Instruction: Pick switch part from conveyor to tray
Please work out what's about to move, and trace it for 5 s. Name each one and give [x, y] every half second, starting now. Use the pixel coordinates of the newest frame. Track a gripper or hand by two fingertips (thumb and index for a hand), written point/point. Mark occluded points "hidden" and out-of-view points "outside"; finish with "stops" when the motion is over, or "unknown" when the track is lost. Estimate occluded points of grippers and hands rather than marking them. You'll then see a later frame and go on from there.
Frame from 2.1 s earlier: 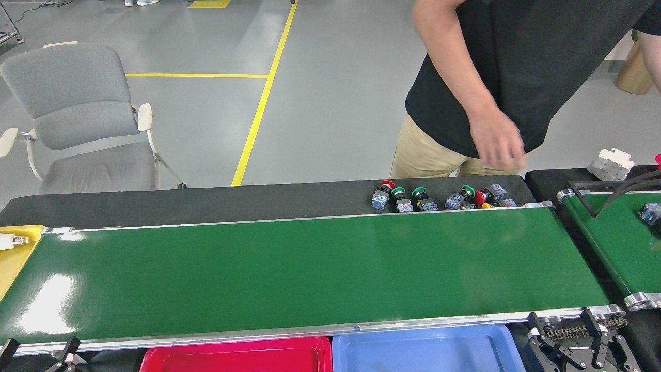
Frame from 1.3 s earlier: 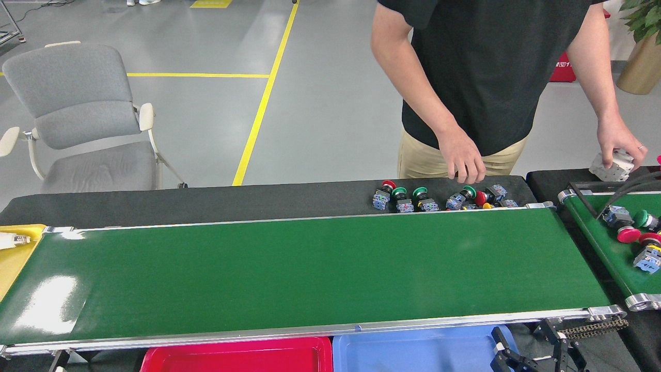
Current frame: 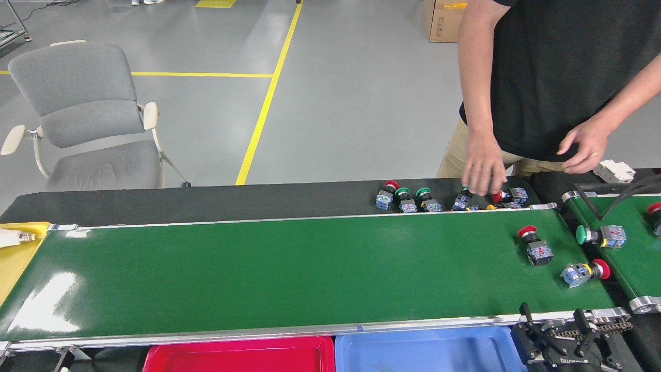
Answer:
red push-button switch: [535, 246] [514, 247] [491, 248] [470, 249] [452, 251] [430, 252] [402, 252] [381, 252] [362, 251] [349, 257] [320, 305]
red switch with yellow collar: [586, 272] [562, 275] [533, 267] [511, 248] [351, 291] [310, 364] [309, 370] stops
green push-button switch: [601, 237] [574, 253] [550, 251] [527, 250] [510, 251] [488, 252] [459, 251] [440, 252] [420, 254] [401, 255] [377, 255]
red mushroom-head switch: [657, 219] [635, 222] [614, 224] [592, 262] [575, 277] [553, 278] [523, 276] [501, 279] [482, 280] [461, 281] [435, 282]
white circuit breaker: hidden hidden [658, 226] [641, 228] [631, 236] [611, 239] [577, 244] [560, 251] [543, 253] [525, 255] [501, 255]
white circuit breaker: [615, 172] [616, 173] [616, 173] [616, 173] [623, 177] [624, 177] [617, 174] [623, 176] [628, 178] stops
green mushroom-head switch: [463, 197] [443, 200] [445, 199] [475, 176] hidden [659, 229] [636, 234] [622, 240] [586, 253] [568, 257] [542, 259]
green push-button switch: [429, 200] [430, 200] [435, 200] [469, 180] hidden hidden [655, 208] [645, 218] [641, 230] [636, 243] [607, 255]
red mushroom-head switch: [509, 195] [498, 196] [493, 194] [515, 161] hidden hidden hidden hidden hidden [653, 231] [638, 239]
yellow mushroom-head switch: [503, 206] [497, 206] [497, 205] [513, 173] hidden hidden hidden hidden hidden hidden hidden
red push-button switch: [387, 195] [388, 195] [388, 195] [388, 195] [393, 196] [393, 196] [388, 197] [456, 206] [516, 150] hidden hidden
green push-button switch: [406, 200] [407, 200] [407, 200] [407, 200] [413, 201] [413, 202] [408, 202] [420, 204] [562, 147] hidden hidden
hand on the left: [500, 178]/[495, 193] [458, 189]/[442, 200] [454, 187]/[447, 209] [491, 161]/[478, 183] outside [533, 145]/[528, 162] [427, 198]/[396, 211] [430, 197]/[421, 213] [524, 147]/[518, 171] outside [620, 149]/[620, 167]
hand on the right: [559, 153]/[563, 167] [502, 193]/[517, 203] [483, 182]/[495, 198] [514, 152]/[518, 170] outside outside [489, 179]/[494, 202] [461, 200]/[467, 210] [572, 148]/[565, 166] outside outside
robot's left gripper: [13, 362]/[69, 357] [15, 362]/[70, 357] [16, 362]/[71, 358] [21, 361]/[76, 357] [23, 352]/[77, 348] [29, 351]/[82, 348] [29, 353]/[82, 350] [29, 352]/[83, 350] [37, 347]/[89, 346] [48, 340]/[99, 340] [48, 342]/[98, 342]
robot's right gripper: [578, 308]/[527, 302] [573, 283]/[526, 274] [537, 271]/[516, 269] [518, 254]/[515, 254] [351, 296]/[346, 303] [338, 316]/[312, 362] [528, 327]/[481, 324] [438, 262]/[396, 273] [377, 250]/[348, 260] [362, 250]/[361, 250] [318, 317]/[285, 361]

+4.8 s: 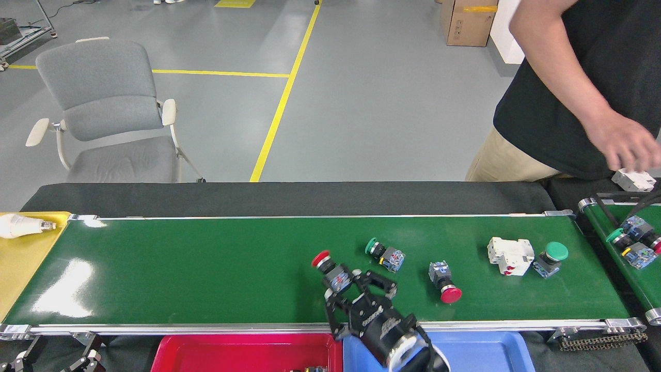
red push-button switch: [332, 271] [297, 369] hidden hidden hidden hidden hidden hidden hidden hidden hidden
green push-button switch: [385, 255] [359, 254] [330, 255] [306, 255] [285, 256] [263, 255] [242, 254] [243, 276] [281, 356] [263, 355] [265, 354]
red mushroom-head switch: [445, 282] [416, 281] [386, 281] [360, 281] [338, 281] [314, 282] [286, 283] [280, 299] [331, 354] stops
white circuit breaker: [510, 255] [483, 254] [454, 253] [430, 252] [409, 253] [393, 249] [432, 299] [487, 357] [484, 370] [504, 369] [509, 370]
white circuit breaker: [633, 181] [628, 177] [618, 164] hidden hidden hidden [657, 221] [651, 228] [643, 239] [642, 250] [624, 261]
green mushroom-head switch: [550, 259] [525, 257] [493, 255] [468, 254] [452, 251] [429, 243] [401, 237] [382, 237] [369, 240] [354, 241] [336, 240]
green push-button switch: [630, 248] [564, 269] [533, 266] [508, 265] [487, 266] [464, 267] [436, 266] [415, 267] [401, 271] [383, 272] [363, 270]
red mushroom-head switch: [643, 235] [626, 246] [579, 258] [549, 264] [528, 265] [505, 266] [478, 265] [457, 266] [444, 272] [426, 274] [401, 261]
yellow mushroom-head switch: hidden [651, 245] [604, 261] [573, 270] [551, 272] [527, 273] [499, 272] [477, 273] [465, 280] [447, 282] [418, 262]
red push-button switch: hidden hidden [654, 215] [643, 217] [630, 225] [616, 235] [569, 250] [538, 260] [528, 269] [512, 272] [493, 275]
green push-button switch: hidden hidden hidden hidden [652, 231] [640, 235] [593, 241] [553, 246] [545, 254] [530, 258] [513, 261]
red mushroom-head switch: hidden hidden hidden hidden hidden [650, 231] [626, 230] [601, 239] [575, 264] [560, 267] [543, 270]
hand on the left: [655, 147]/[658, 165] [553, 153]/[547, 169] [518, 153]/[507, 168] [510, 157]/[499, 172] [514, 169]/[502, 184] [516, 176]/[500, 191] [512, 176]/[494, 192] [511, 176]/[493, 192] [523, 180]/[507, 196] [529, 182]/[516, 197] [536, 186]/[523, 199]
hand on the right: outside outside [610, 153]/[632, 174] outside [652, 147]/[659, 154] [648, 156]/[656, 168] [643, 161]/[652, 178] [638, 163]/[649, 178] [641, 174]/[647, 189] [650, 179]/[657, 195] outside
robot's left gripper: [48, 341]/[99, 341] [46, 345]/[97, 345] [172, 312]/[215, 324] [255, 270]/[295, 283] [255, 263]/[295, 274] [252, 260]/[290, 269] [242, 255]/[257, 256] [226, 249]/[234, 250] [263, 355]/outside [195, 340]/[236, 356] [132, 337]/[180, 343]
robot's right gripper: [335, 280]/[319, 292] [343, 309]/[307, 348] [490, 321]/[441, 320] [457, 265]/[413, 268] [433, 256]/[392, 260] [391, 246]/[387, 246] [424, 277]/[418, 279] [518, 341]/[476, 354] [541, 330]/[494, 331] [469, 290]/[426, 297] [409, 254]/[404, 255]

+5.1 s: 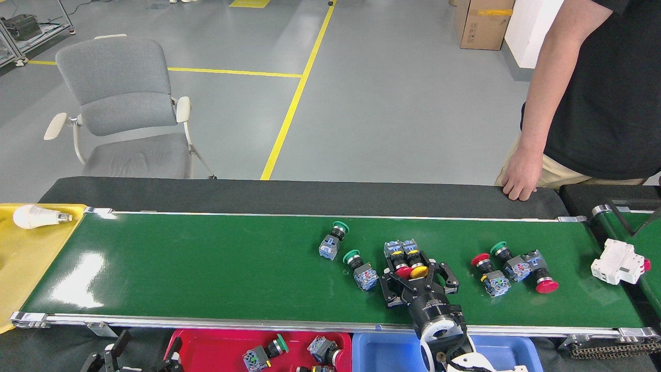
red switch with yellow collar: [316, 370] [309, 370] hidden hidden hidden hidden [309, 370] hidden [309, 369] [302, 369] [290, 370]
green push-button switch: [265, 353] [261, 354] [257, 355] [239, 361] [241, 360] [242, 358] [251, 354] [252, 355] [246, 356] [236, 361] [223, 367]
red mushroom-head switch: [327, 352] [326, 353] [325, 350] [309, 350] [310, 349] [313, 347] [319, 345] [321, 345] [321, 346] [312, 348] [297, 353]
white circuit breaker: [509, 370] [504, 370] [498, 368] [478, 362] [481, 362] [483, 362] [491, 365] [492, 367] [492, 367] [481, 364] [463, 357]
white circuit breaker: [621, 262] [593, 267] [559, 262] [509, 249] [489, 251] [468, 254] [456, 257] [436, 260] [413, 261] [380, 261] [337, 262]
green mushroom-head switch: [334, 240] [308, 240] [280, 241] [233, 248] [212, 249] [193, 249] [204, 254] [228, 330] hidden hidden hidden
green push-button switch: [360, 270] [334, 270] [303, 270] [258, 276] [235, 277] [216, 275] [212, 275] [194, 274] [170, 275] [132, 285] [80, 304]
red mushroom-head switch: [398, 259] [344, 296] [316, 358] [281, 365] [283, 364] [286, 362] [293, 360] hidden hidden hidden hidden
yellow mushroom-head switch: [414, 258] [359, 289] [301, 357] [284, 363] [286, 362] [288, 360] [295, 357] [297, 358] [300, 361] [292, 366] [276, 369]
red push-button switch: [491, 275] [464, 273] [433, 271] [387, 267] [365, 268] [343, 268] [323, 256] [301, 255] [277, 257] [243, 262] [198, 272]
green push-button switch: [510, 261] [484, 259] [454, 257] [408, 251] [386, 253] [366, 254] [358, 248] [310, 314] [283, 353] [273, 360] [260, 365]
red mushroom-head switch: [540, 271] [513, 269] [482, 266] [435, 258] [413, 260] [391, 259] [376, 246] [326, 298] [292, 335] [277, 345] [263, 353]
hand on the left: [537, 187]/[524, 199] [533, 184]/[519, 198] [525, 181]/[512, 197] [492, 174]/[480, 186] [494, 174]/[482, 187] [497, 174]/[485, 188] [510, 179]/[498, 191] [515, 181]/[502, 193] [514, 180]/[502, 193] [499, 176]/[487, 189] [471, 169]/[460, 181]
hand on the right: outside [656, 181]/[660, 194] [646, 177]/[655, 194] [609, 172]/[637, 184] [610, 174]/[639, 185] [614, 175]/[640, 186] [629, 177]/[640, 186] [635, 178]/[642, 187] [633, 178]/[641, 186] [617, 173]/[630, 182] [585, 163]/[609, 173]
robot's left gripper: [132, 336]/[180, 343] [123, 337]/[172, 341] [163, 276]/[207, 287] [160, 278]/[200, 289] [168, 264]/[207, 273] [172, 252]/[201, 256] [197, 256]/[200, 257] [205, 335]/[239, 366] [115, 336]/[162, 345] [75, 342]/[128, 341] [46, 341]/[100, 333]
robot's right gripper: [406, 255]/[405, 255] [347, 289]/[327, 306] [333, 313]/[299, 354] [494, 312]/[446, 315] [441, 273]/[399, 285] [396, 247]/[358, 261] [361, 245]/[361, 246] [328, 275]/[324, 278] [305, 320]/[273, 366] [517, 302]/[471, 305] [527, 298]/[480, 305]

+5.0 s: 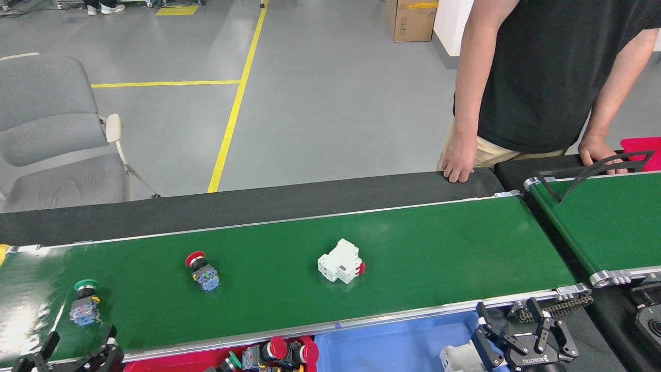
red mushroom-head switch: [297, 352] [289, 354] [288, 354] [293, 354] [294, 353] [289, 354] [285, 356] [283, 356] [289, 354] [296, 353] [304, 352]
white circuit breaker: [464, 358] [454, 354] [453, 353] [458, 356] [460, 356] [454, 354] [450, 351] [448, 350] [454, 353] [463, 358] [472, 364]
white circuit breaker: [341, 261] [301, 266] [279, 270] [261, 273] [237, 277] [204, 283] [173, 290] [144, 296] [127, 295] [111, 291] [99, 287]
green push-button switch: [85, 302] [34, 320] [41, 305] hidden hidden hidden hidden hidden hidden hidden hidden
red push-button switch: [202, 271] [159, 282] [135, 286] [117, 285] [93, 289] [58, 298] [24, 308] [4, 313] [11, 304] hidden hidden
red mushroom-head switch: [264, 352] [255, 355] [254, 355] [259, 355] [260, 354] [255, 355] [251, 357] [249, 357] [255, 355] [265, 352] [273, 350]
hand on the left: [473, 169]/[462, 182] [455, 166]/[446, 178] [455, 166]/[446, 178] [463, 168]/[454, 179] [465, 168]/[455, 180] [456, 166]/[447, 179] [450, 165]/[441, 177] [446, 164]/[437, 176] [455, 166]/[446, 177] [470, 169]/[460, 181] [483, 173]/[472, 184]
hand on the right: [587, 163]/[611, 174] [565, 156]/[589, 166] [564, 156]/[589, 165] [574, 160]/[598, 169] [577, 161]/[601, 170] [567, 157]/[591, 166] [559, 154]/[583, 163] [554, 152]/[578, 162] [565, 156]/[589, 166] [583, 163]/[608, 172] [600, 169]/[624, 180]
robot's left gripper: [52, 338]/[105, 332] [17, 331]/[64, 320] [42, 317]/[46, 316] outside outside/[62, 368] outside/[28, 335] outside/[44, 319] outside/[7, 314] [43, 306]/[49, 305] outside [18, 370]/[78, 363]
robot's right gripper: [529, 298]/[482, 304] [520, 297]/[474, 306] [521, 298]/[475, 306] [522, 302]/[476, 310] [522, 302]/[475, 311] [512, 304]/[467, 314] [507, 305]/[462, 315] [487, 306]/[444, 319] [495, 306]/[451, 317] [505, 306]/[460, 314] [505, 306]/[460, 314]

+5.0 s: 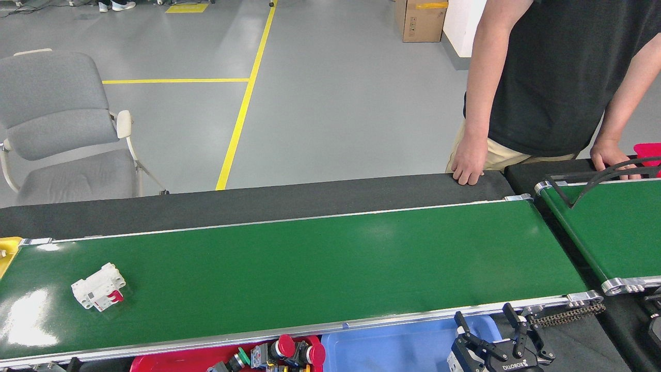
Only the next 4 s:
white circuit breaker: [99, 287] [88, 281] [59, 285] [40, 280] [44, 260] [221, 293] [355, 333] [415, 353] [428, 353]
hand on the left: [482, 173]/[472, 184] [494, 176]/[483, 187] [491, 175]/[480, 186] [486, 174]/[476, 185] [484, 174]/[474, 185] [488, 174]/[478, 186] [486, 174]/[476, 185] [489, 174]/[478, 185] [496, 175]/[485, 187]
hand on the right: [600, 168]/[624, 180] [614, 176]/[640, 186] [609, 173]/[634, 185] [604, 171]/[629, 181] [601, 170]/[626, 181] [606, 172]/[631, 183] [604, 171]/[628, 181] [606, 172]/[632, 183] [616, 176]/[640, 187]
robot's left gripper: [20, 370]/[79, 362] [33, 319]/[87, 310] [30, 303]/[80, 293] [33, 291]/[58, 283] [40, 270]/[43, 269] [244, 301]/[248, 303] [342, 331]/[374, 369] [242, 290]/[281, 304] [16, 369]/[76, 358]
robot's right gripper: [505, 306]/[460, 314] [527, 305]/[480, 310] [528, 305]/[481, 310] [528, 304]/[481, 310] [527, 304]/[480, 310] [546, 299]/[497, 303] stops

